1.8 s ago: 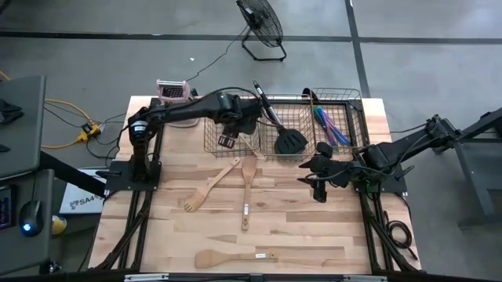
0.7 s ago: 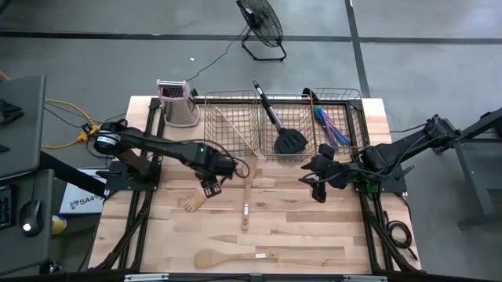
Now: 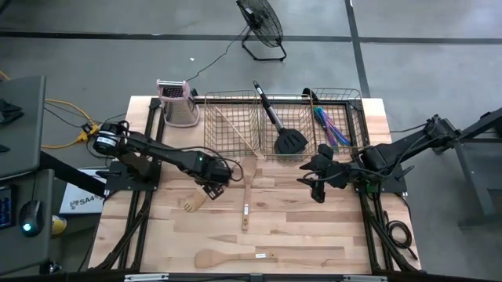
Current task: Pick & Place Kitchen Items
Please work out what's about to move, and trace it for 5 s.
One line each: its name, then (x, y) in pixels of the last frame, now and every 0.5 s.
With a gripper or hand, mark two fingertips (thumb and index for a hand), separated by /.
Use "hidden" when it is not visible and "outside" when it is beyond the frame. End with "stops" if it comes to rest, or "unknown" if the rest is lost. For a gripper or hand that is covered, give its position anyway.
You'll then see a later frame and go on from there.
robot's left gripper: (205, 177)/(210, 184) (206, 179)/(213, 187) (206, 178)/(213, 187) (206, 181)/(212, 190) (205, 181)/(212, 189) (205, 183)/(212, 191) (208, 186)/(212, 192) (209, 188)/(211, 190) (208, 189)/(210, 191) (206, 189)/(208, 192) (200, 188)/(202, 191)

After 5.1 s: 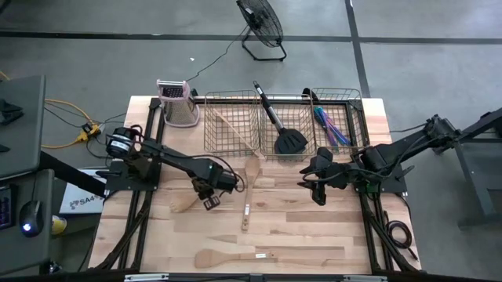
wooden fork: (202, 193) (205, 195) (218, 183) (232, 165) (236, 147) (236, 133) (233, 128) (229, 119) (227, 114) (228, 115) (230, 121)
robot's left gripper: (201, 190)/(203, 193) (206, 196)/(207, 200) (219, 183)/(220, 187) (228, 159)/(230, 163) (229, 147)/(231, 151) (227, 132)/(227, 136) (225, 120)/(223, 124) (227, 113)/(224, 116) (225, 110)/(222, 112) (228, 107)/(226, 109) (229, 115)/(226, 117)

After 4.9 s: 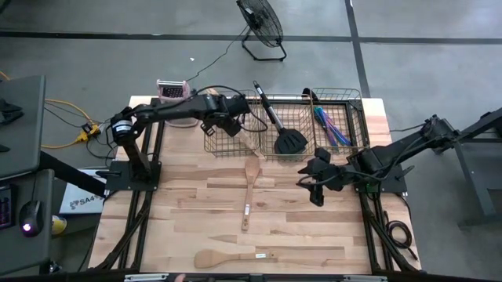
human hand: outside (198, 280)/(190, 274) (204, 280)/(194, 274) (213, 278)/(200, 274) (220, 275)/(202, 272) (214, 275)/(194, 277) outside outside outside outside outside
robot's left gripper: (228, 114)/(225, 116) (232, 121)/(229, 123) (235, 122)/(232, 124) (229, 118)/(227, 120) (231, 119)/(225, 123) (229, 110)/(222, 118) (220, 103)/(219, 115) (218, 128)/(224, 140) (223, 162)/(217, 175) (248, 182)/(238, 189) (254, 193)/(243, 196)

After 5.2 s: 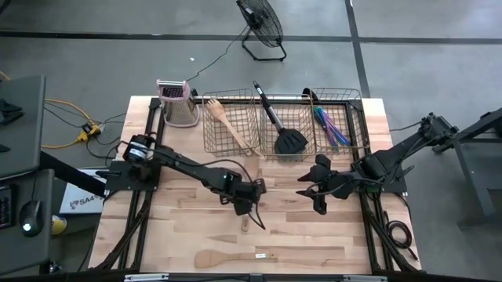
robot's left gripper: (257, 192)/(246, 195) (257, 192)/(246, 194) (257, 194)/(246, 196) (258, 195)/(248, 199) (256, 197)/(245, 198) (248, 198)/(245, 198) (239, 201)/(236, 203) (242, 203)/(239, 205) (245, 198)/(238, 202) (239, 201)/(233, 203) (236, 204)/(233, 205)

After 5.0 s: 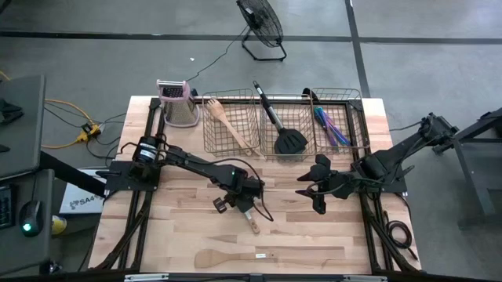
wooden spoon: (242, 198) (229, 205) (229, 198) (236, 180) (238, 159) (233, 137) (228, 120) (223, 111) (221, 109) (225, 115) (228, 121)
robot's left gripper: (236, 204)/(233, 205) (228, 206)/(225, 209) (232, 205)/(229, 208) (244, 185)/(242, 188) (244, 159)/(243, 161) (239, 137)/(237, 140) (236, 121)/(234, 124) (228, 108)/(226, 110) (225, 111)/(222, 113) (229, 120)/(226, 122) (231, 125)/(229, 127)

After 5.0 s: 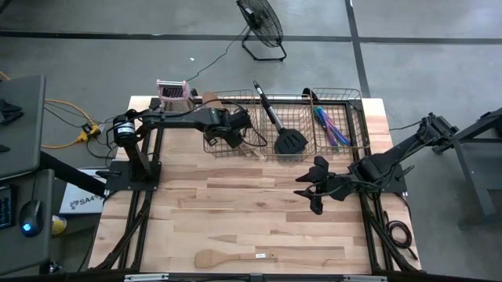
robot's left gripper: (231, 125)/(229, 127) (234, 122)/(229, 126) (234, 118)/(228, 123) (229, 114)/(224, 120) (217, 137)/(215, 145) (216, 175)/(214, 184) (218, 199)/(216, 209) (223, 224)/(221, 234) (229, 239)/(228, 249) (229, 242)/(229, 258) (222, 249)/(222, 261)
robot's right gripper: (294, 191)/(296, 181) (294, 191)/(296, 181) (294, 191)/(296, 181) (294, 191)/(296, 181) (294, 191)/(296, 181) (294, 191)/(296, 181) (293, 192)/(295, 182) (293, 195)/(294, 185) (296, 204)/(295, 193) stops

